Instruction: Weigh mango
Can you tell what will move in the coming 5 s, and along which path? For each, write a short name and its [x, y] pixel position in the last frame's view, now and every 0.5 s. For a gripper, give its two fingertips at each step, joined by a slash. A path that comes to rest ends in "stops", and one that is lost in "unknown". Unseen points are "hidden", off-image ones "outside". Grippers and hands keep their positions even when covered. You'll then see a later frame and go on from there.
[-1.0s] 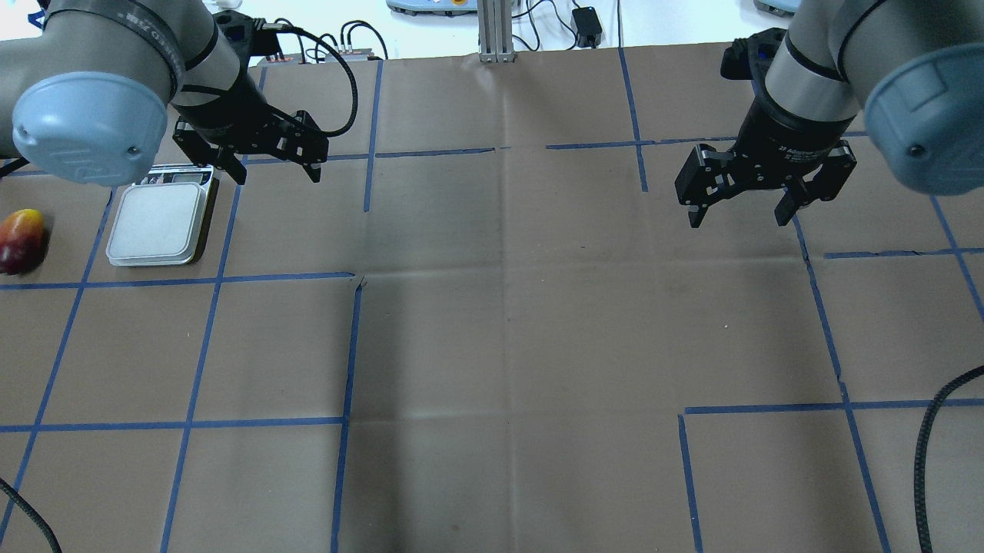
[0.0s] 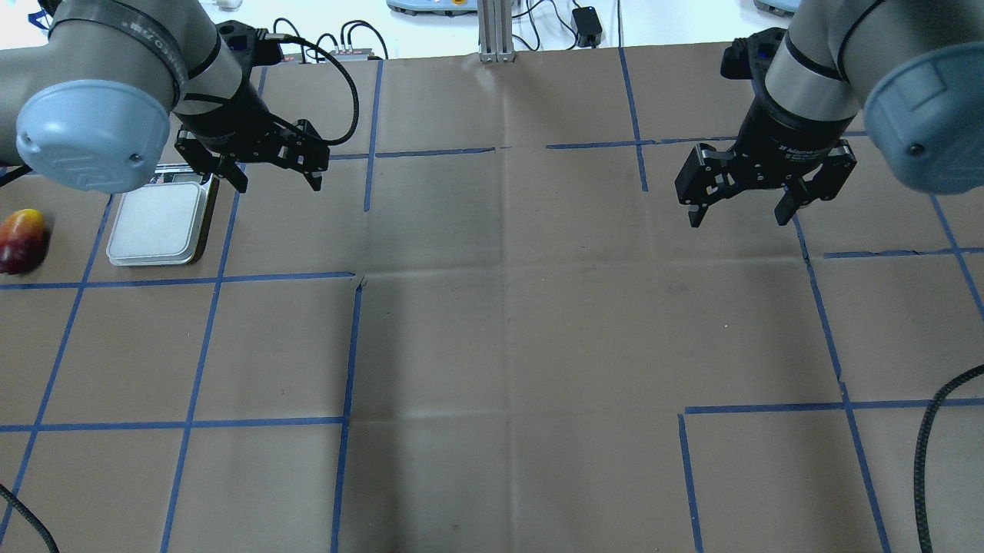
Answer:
red-yellow mango: [20, 241] [20, 241] [20, 241] [20, 241] [20, 241] [20, 241] [20, 241] [20, 241] [17, 240] [12, 236] [42, 219]
robot's left gripper: [247, 187]/[315, 185] [244, 185]/[312, 184] [172, 185]/[241, 184] [82, 186]/[148, 187] [24, 199]/[87, 201] outside/[46, 204] outside/[24, 204] outside/[33, 221] outside/[38, 230] outside/[33, 233] [12, 212]/[47, 207]

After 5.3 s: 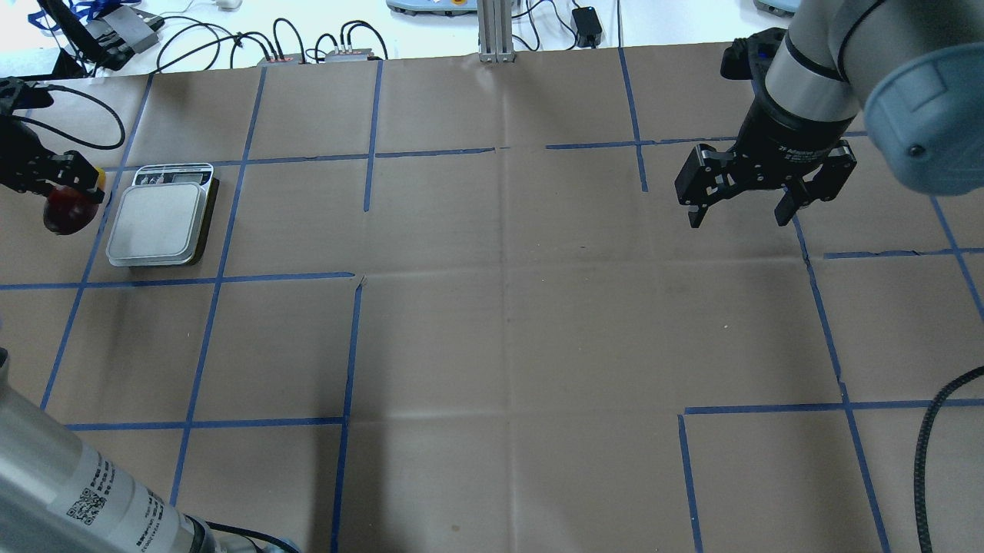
red-yellow mango: [74, 203] [127, 200] [142, 203] stops
robot's left gripper: [58, 196]/[92, 194] [112, 193]/[145, 193] [129, 197]/[161, 197] [122, 195]/[165, 196] [77, 171]/[131, 174] [103, 131]/[170, 131] [200, 162]/[269, 160] [223, 174]/[292, 167] [197, 174]/[270, 170] stops

